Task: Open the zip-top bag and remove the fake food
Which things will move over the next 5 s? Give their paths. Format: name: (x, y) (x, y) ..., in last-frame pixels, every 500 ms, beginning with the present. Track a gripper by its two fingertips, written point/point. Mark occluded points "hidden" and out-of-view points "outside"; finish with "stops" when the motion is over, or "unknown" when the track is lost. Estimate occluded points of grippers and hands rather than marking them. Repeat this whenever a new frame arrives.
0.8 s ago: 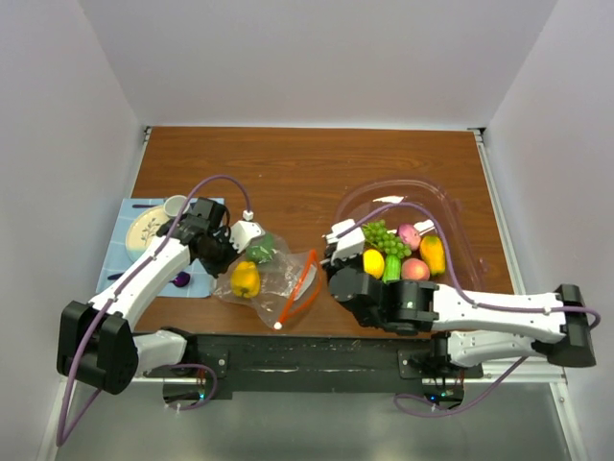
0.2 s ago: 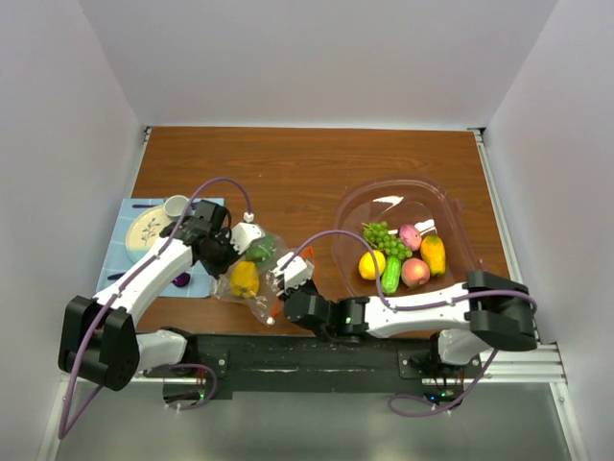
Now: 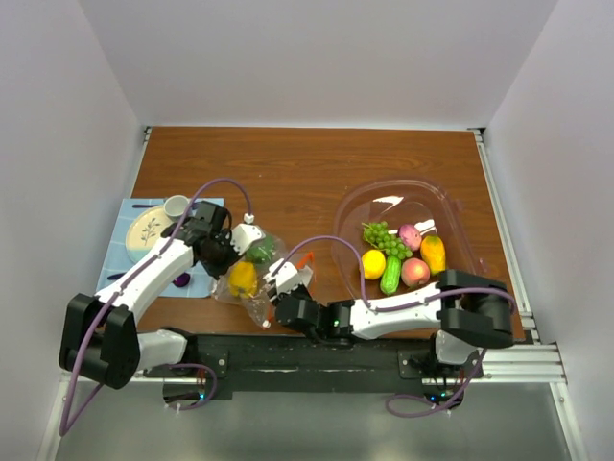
clear zip-top bag with orange zipper: (259, 277) (255, 284) (254, 286) (251, 284) (254, 280) (267, 280) (271, 281) (269, 282) (264, 282) stops
yellow bell pepper: (243, 279) (241, 281) hidden hidden (294, 274) (339, 247) (357, 257) stops
green bell pepper: (260, 249) hidden hidden hidden (264, 254) (265, 253) (266, 253) (267, 253) stops
robot's left gripper: (225, 271)/(225, 271) (229, 280)/(229, 280) (236, 288)/(236, 288) (233, 284)/(233, 284) (223, 273)/(223, 273) (228, 271)/(228, 271) (220, 250)/(238, 275) (234, 232)/(249, 249) (246, 236)/(250, 241) (246, 243)/(246, 243) (232, 230)/(250, 251)
robot's right gripper: (278, 296)/(286, 290) (247, 302)/(273, 285) (238, 298)/(264, 280) (245, 296)/(260, 285) (280, 284)/(298, 273) (358, 242)/(380, 241) (356, 234)/(383, 232) (316, 269)/(316, 269) (297, 283)/(297, 283) (299, 283)/(299, 283) (299, 296)/(299, 296)

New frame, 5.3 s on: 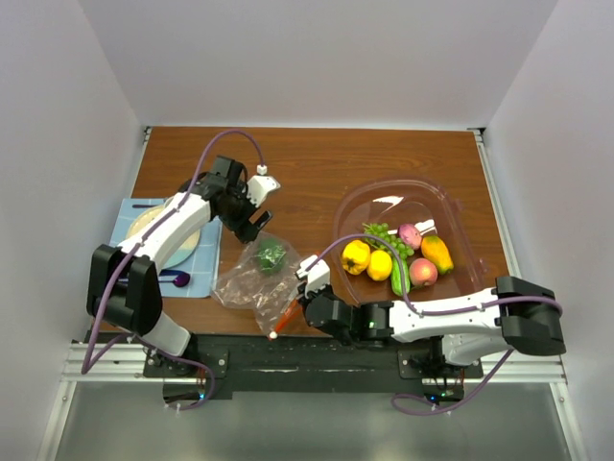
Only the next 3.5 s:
clear zip-top bag with orange zipper: (262, 283) (262, 283) (262, 285) (260, 288) (257, 287) (254, 273) (281, 229) (289, 215)
green bell pepper: (271, 255) (274, 255) (277, 263) (281, 269) hidden (290, 266) (364, 240) (391, 289)
robot's left gripper: (236, 216)/(254, 238) (256, 246)/(258, 249) (261, 252)/(261, 252) (265, 261)/(265, 261) (264, 268)/(264, 268) (258, 256)/(258, 256) (270, 177)/(287, 191) (232, 175)/(260, 199)
robot's right gripper: (299, 296)/(299, 296) (300, 298)/(300, 298) (295, 303)/(300, 300) (277, 292)/(307, 277) (268, 291)/(292, 278) (285, 277)/(308, 265) (362, 242)/(390, 239) (358, 242)/(396, 236)

